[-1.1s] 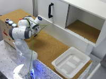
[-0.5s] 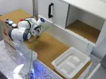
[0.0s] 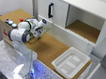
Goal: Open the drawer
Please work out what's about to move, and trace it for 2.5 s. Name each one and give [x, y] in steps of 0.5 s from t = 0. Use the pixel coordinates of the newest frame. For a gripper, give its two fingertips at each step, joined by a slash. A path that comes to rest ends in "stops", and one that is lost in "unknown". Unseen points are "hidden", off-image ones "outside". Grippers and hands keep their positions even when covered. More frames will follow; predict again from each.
wooden drawer with black handle: [26, 32] [27, 32] [28, 33] [29, 34] [29, 34] [30, 35]
gripper: [36, 33]/[35, 32] [38, 34]/[37, 33] [38, 35]/[38, 34] [40, 35]/[39, 34] [40, 36]/[40, 35] [41, 36]/[40, 35]

